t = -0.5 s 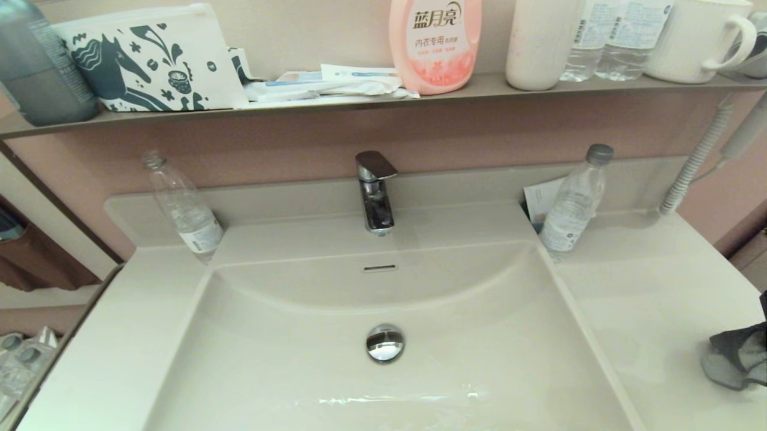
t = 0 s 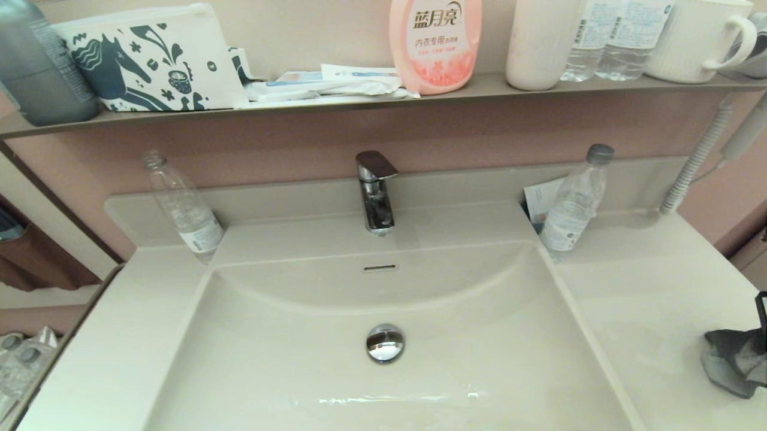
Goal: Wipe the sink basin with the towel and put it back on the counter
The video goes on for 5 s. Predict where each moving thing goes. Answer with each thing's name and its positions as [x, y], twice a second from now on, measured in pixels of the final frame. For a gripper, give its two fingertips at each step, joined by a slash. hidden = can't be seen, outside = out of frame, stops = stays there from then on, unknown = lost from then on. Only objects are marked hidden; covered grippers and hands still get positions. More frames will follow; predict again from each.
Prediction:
robot's right gripper: outside [760, 323]/outside [722, 325]/outside [724, 330]/[727, 330] [712, 358]/[713, 358] outside outside stops

